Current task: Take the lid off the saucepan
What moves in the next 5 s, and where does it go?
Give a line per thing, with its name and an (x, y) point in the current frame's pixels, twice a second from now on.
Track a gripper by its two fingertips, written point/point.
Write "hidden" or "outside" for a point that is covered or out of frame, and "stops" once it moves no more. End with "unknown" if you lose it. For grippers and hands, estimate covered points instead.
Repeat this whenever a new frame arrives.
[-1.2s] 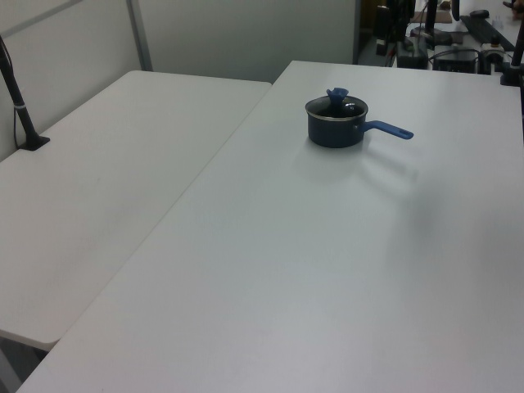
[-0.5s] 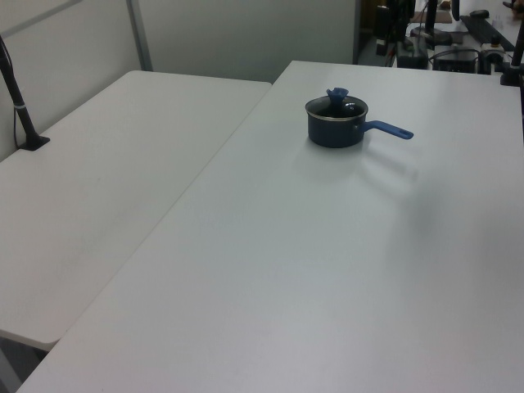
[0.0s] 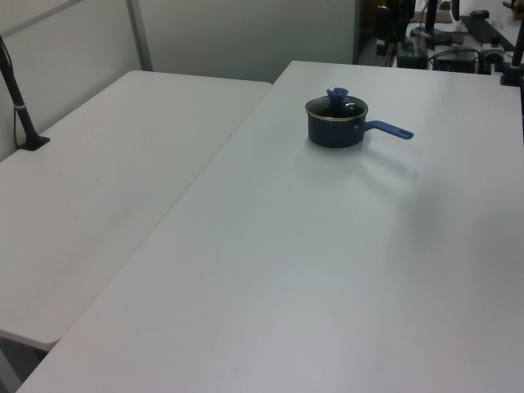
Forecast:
glass lid with blue knob: (337, 106) (337, 106) (337, 106) (337, 106) (337, 106) (337, 105) (339, 96) (376, 93) (402, 129) (397, 170) (385, 199)
gripper: (399, 41)/(382, 55) (397, 53)/(376, 65) (371, 59)/(342, 62) (351, 83)/(323, 84) (350, 90)/(322, 92) (345, 98)/(324, 102) (344, 91)/(326, 93) (375, 71)/(360, 78) (404, 125)/(396, 135) (394, 170)/(388, 181) (387, 190)/(380, 204)

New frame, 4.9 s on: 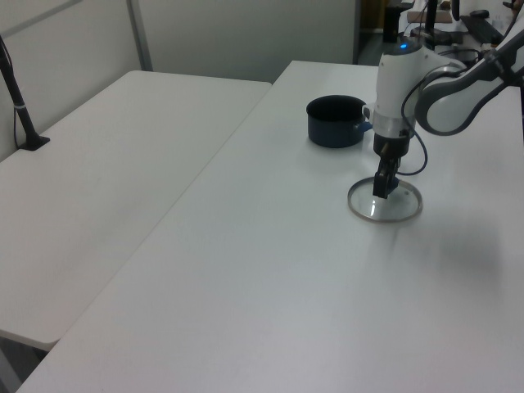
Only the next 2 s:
gripper: (388, 191)/(382, 203) (381, 160)/(364, 178) (386, 77)/(364, 92) (390, 45)/(376, 61) (397, 41)/(386, 57)

